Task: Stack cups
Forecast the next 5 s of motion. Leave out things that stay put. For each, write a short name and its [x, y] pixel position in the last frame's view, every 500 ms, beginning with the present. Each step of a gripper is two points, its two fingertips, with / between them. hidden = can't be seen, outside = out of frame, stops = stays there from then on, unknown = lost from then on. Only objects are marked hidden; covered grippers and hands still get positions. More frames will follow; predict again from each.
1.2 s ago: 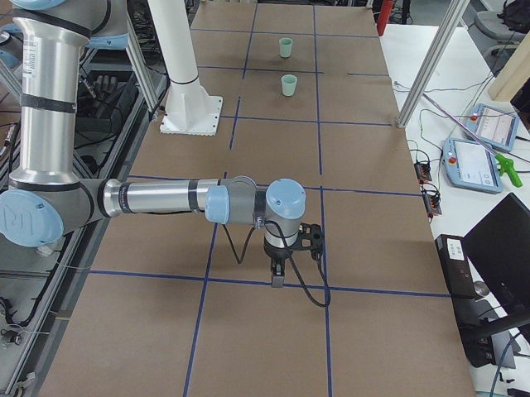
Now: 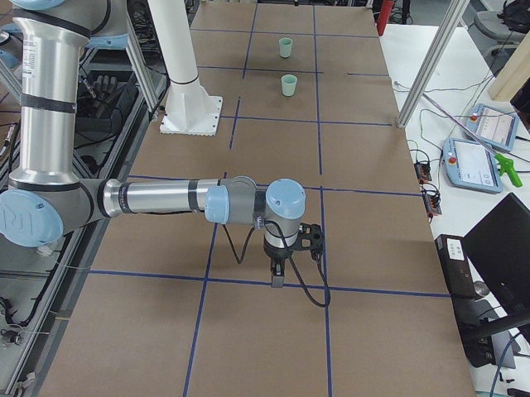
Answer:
pale green cup: [286, 47] [286, 47] [286, 47] [287, 46] [288, 44] [289, 44] [291, 52] [294, 61] [294, 68] [292, 74] [290, 79]
right gripper: outside [295, 30]/[295, 27] [293, 37]/[293, 34] [291, 39]/[291, 36] [290, 38]/[290, 37] [289, 39]/[289, 38] [290, 47]/[291, 46] [292, 55]/[292, 55] [292, 61]/[293, 60] [291, 64]/[292, 62] [289, 67]/[291, 63]

